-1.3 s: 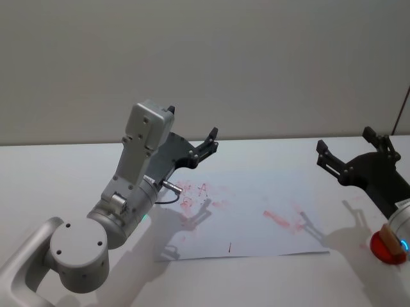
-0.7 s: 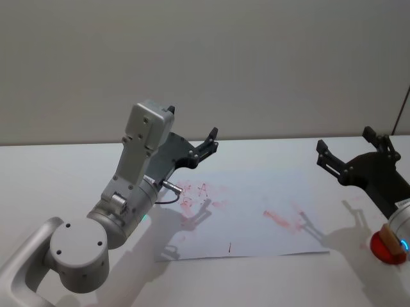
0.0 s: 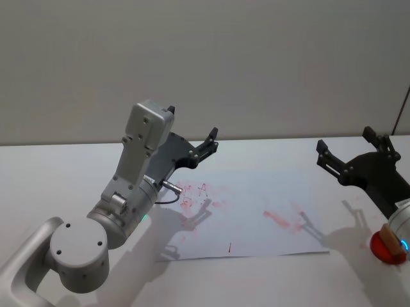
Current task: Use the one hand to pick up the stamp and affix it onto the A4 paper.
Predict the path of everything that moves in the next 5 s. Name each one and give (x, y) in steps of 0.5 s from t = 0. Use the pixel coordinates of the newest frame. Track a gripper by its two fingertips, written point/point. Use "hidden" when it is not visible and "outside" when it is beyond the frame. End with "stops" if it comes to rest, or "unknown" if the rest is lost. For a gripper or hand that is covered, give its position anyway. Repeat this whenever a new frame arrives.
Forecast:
wooden block stamp: (393, 239) (393, 239) (393, 239) (393, 239) (393, 239) (393, 239) (390, 239) (382, 234) (355, 212) (308, 192) (278, 201)
robot's right gripper: (321, 146)/(364, 132) (342, 163)/(386, 151) (373, 202)/outside (377, 228)/outside (378, 248)/outside (373, 249)/(409, 238) (381, 247)/(397, 242) (384, 246)/(393, 243) (356, 218)/(365, 215) (304, 196)/(312, 192) (272, 207)/(280, 203)

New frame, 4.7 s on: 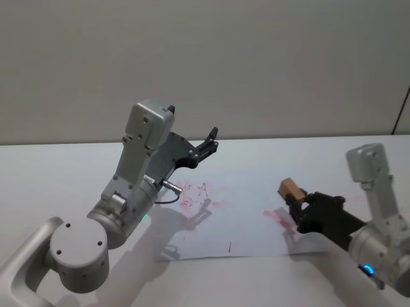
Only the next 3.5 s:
wooden block stamp: (291, 193) (268, 206) (268, 211) (292, 190) (317, 169) (339, 176) (358, 202) (378, 227)
robot's right gripper: (291, 199)/(299, 195) (267, 213)/(274, 209) (268, 222)/(275, 217) (268, 204)/(276, 200) (300, 161)/(308, 159) (356, 198)/(366, 195) (384, 229)/(394, 226) (387, 239)/(396, 236)

